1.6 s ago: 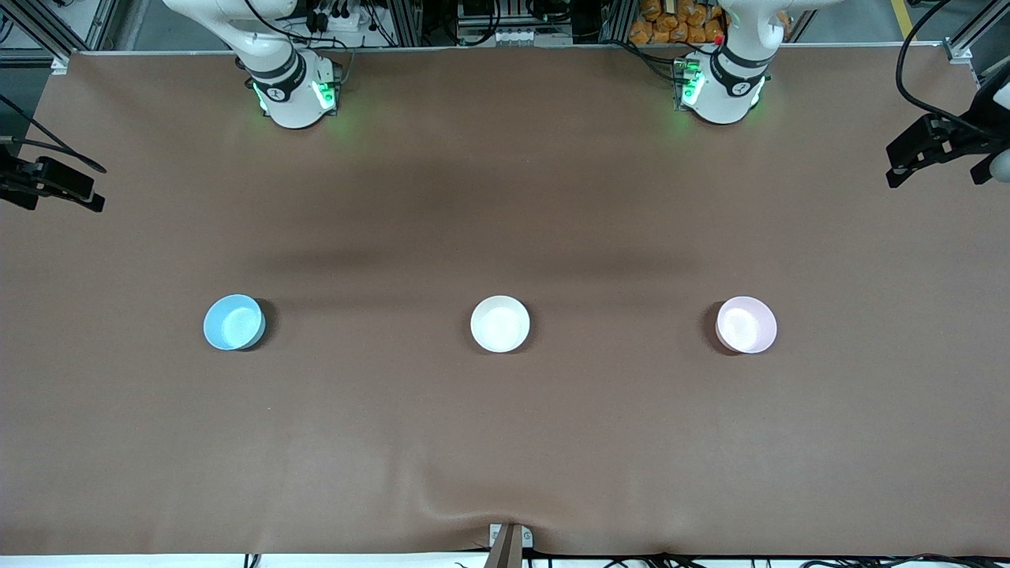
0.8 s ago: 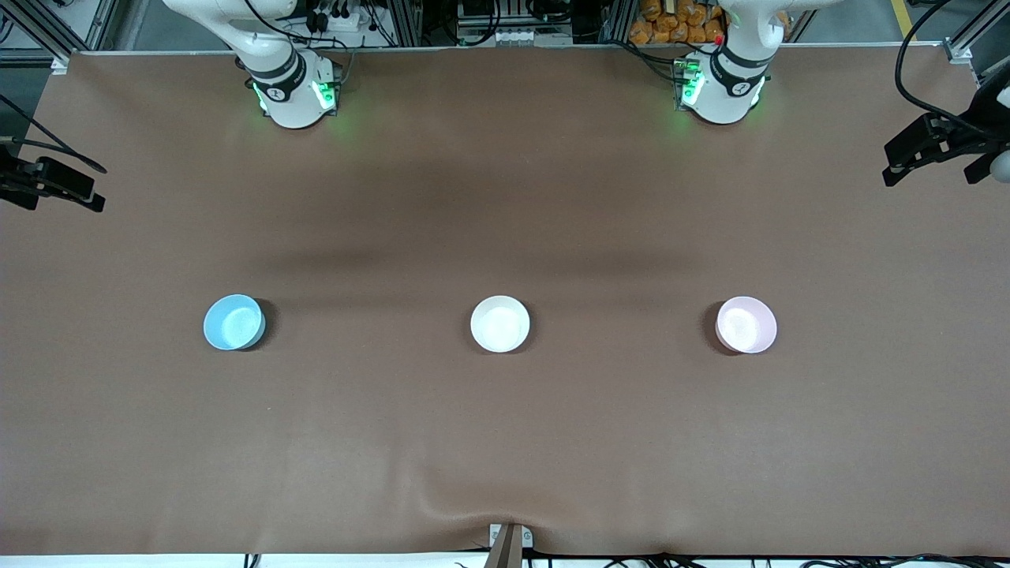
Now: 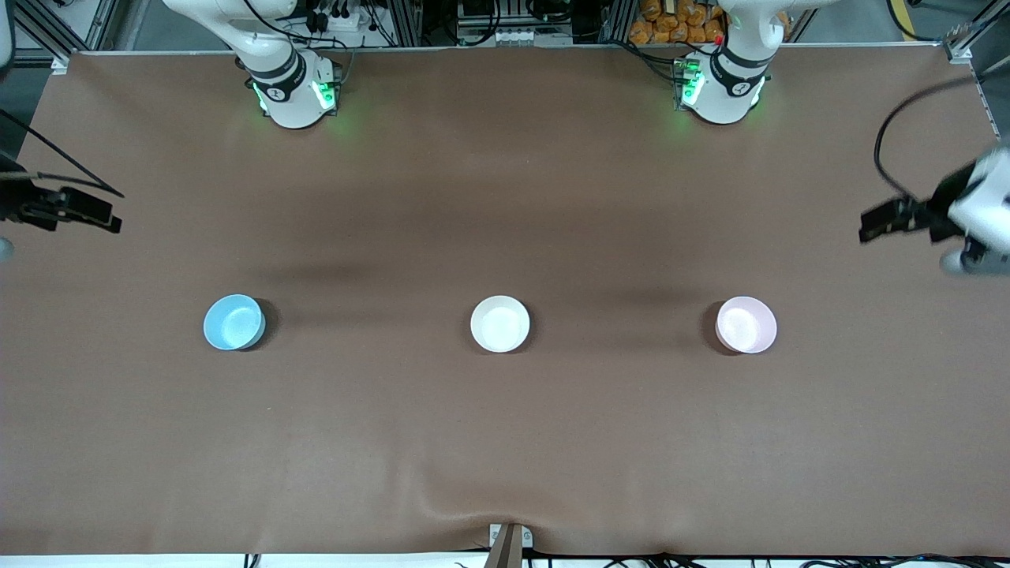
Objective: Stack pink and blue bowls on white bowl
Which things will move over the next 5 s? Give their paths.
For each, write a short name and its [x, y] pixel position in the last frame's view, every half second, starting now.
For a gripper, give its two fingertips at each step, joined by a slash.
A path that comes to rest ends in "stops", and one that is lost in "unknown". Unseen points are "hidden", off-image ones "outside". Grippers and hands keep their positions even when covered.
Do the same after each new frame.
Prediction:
blue bowl: [234, 322] [234, 322] [234, 322] [234, 322] [234, 322] [234, 322] [232, 322] [225, 322] [207, 323] [215, 320] [239, 319]
pink bowl: [745, 325] [745, 325] [745, 325] [745, 325] [745, 325] [744, 333] [729, 341] [703, 343] [657, 350] [630, 354] [605, 357]
robot's left gripper: [863, 240]/[928, 238] [811, 310]/[862, 308] [787, 325]/[831, 323] [769, 329]/[798, 328] [766, 328]/[783, 328] [768, 335]/[770, 335] [764, 343]/[765, 343] [733, 344]/[734, 343] [681, 348]/[683, 347] [656, 349]/[658, 349] [634, 348]/[636, 348]
robot's right gripper: [59, 226]/[118, 228] [106, 270]/[158, 272] [151, 296]/[198, 298] [164, 311]/[208, 314] [175, 320]/[215, 320] [185, 316]/[224, 315] [210, 315]/[223, 315] [202, 326]/[204, 326] [182, 327]/[183, 327] [189, 326]/[190, 326] [217, 320]/[219, 320]

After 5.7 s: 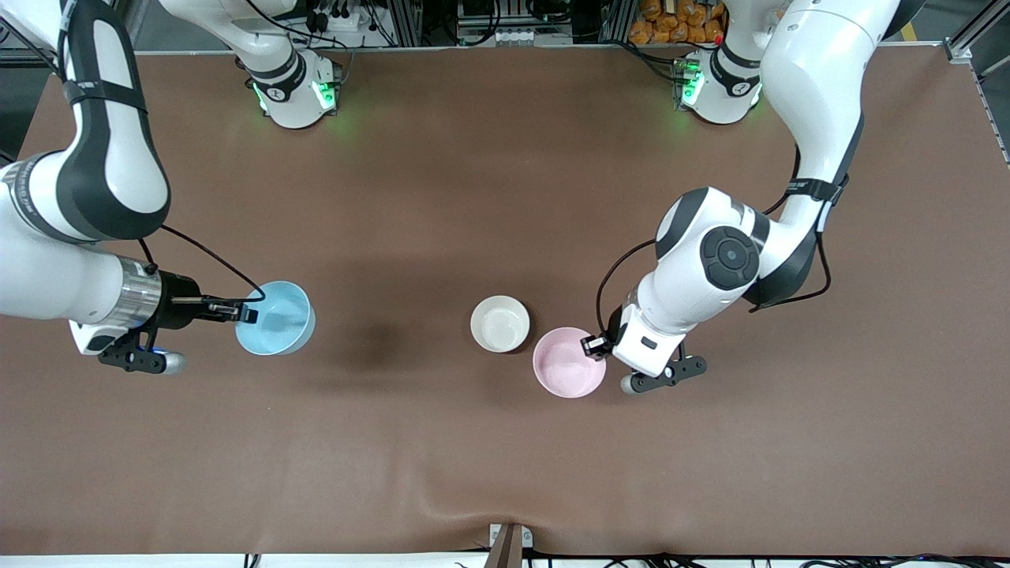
blue bowl: [275, 317] [282, 317] [288, 317] [295, 317] [299, 316] [314, 308] [335, 296] [356, 284] [438, 273] [478, 307] [493, 321]
pink bowl: [570, 361] [551, 358] [523, 355] [511, 341] [503, 323] stops
robot's left gripper: [596, 356]/[597, 355] [581, 352]/[582, 351] [550, 351]/[551, 351] [535, 334]/[536, 333] [525, 311]/[527, 311] [522, 306]/[524, 306] [515, 316]/[535, 309] [640, 345]/[686, 326] [820, 281]/[879, 266] [903, 242]/[971, 232] [918, 207]/[983, 198]
robot's right gripper: [253, 316]/[255, 317] [262, 314]/[263, 314] [267, 313]/[268, 314] [276, 312]/[277, 312] [276, 311]/[277, 311] [285, 309]/[286, 309] [285, 305]/[286, 305] [338, 285]/[340, 285] [414, 277]/[415, 277] [457, 305]/[458, 305] [472, 314]/[473, 315]

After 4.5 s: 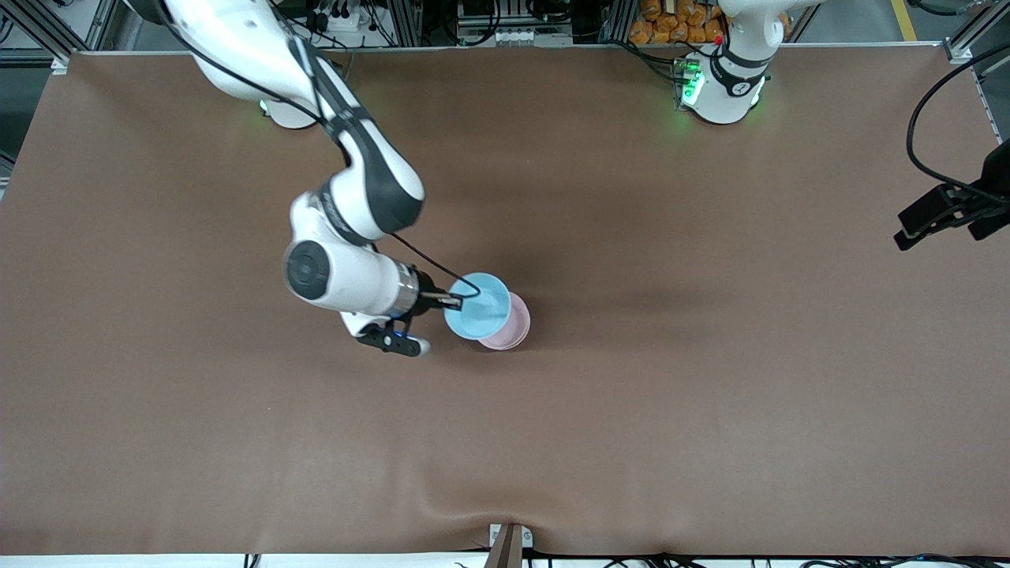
blue bowl: [477, 306] [493, 321] stops
robot's left gripper: [902, 244]/[970, 233] [918, 209]/[984, 200] [908, 200]/[971, 191] [886, 200]/[953, 192] [878, 199]/[946, 192] [870, 197]/[938, 192] [873, 197]/[942, 191] [879, 195]/[948, 189] stops
robot's right gripper: [455, 303]/[456, 303] [471, 315]/[472, 315] [478, 309]/[479, 309] [478, 306]/[479, 306] [465, 305]/[486, 313] [394, 312]/[433, 324] [281, 319]/[327, 322] [163, 288]/[212, 283] [106, 250]/[161, 244] [74, 219]/[132, 213] [74, 203]/[132, 203]

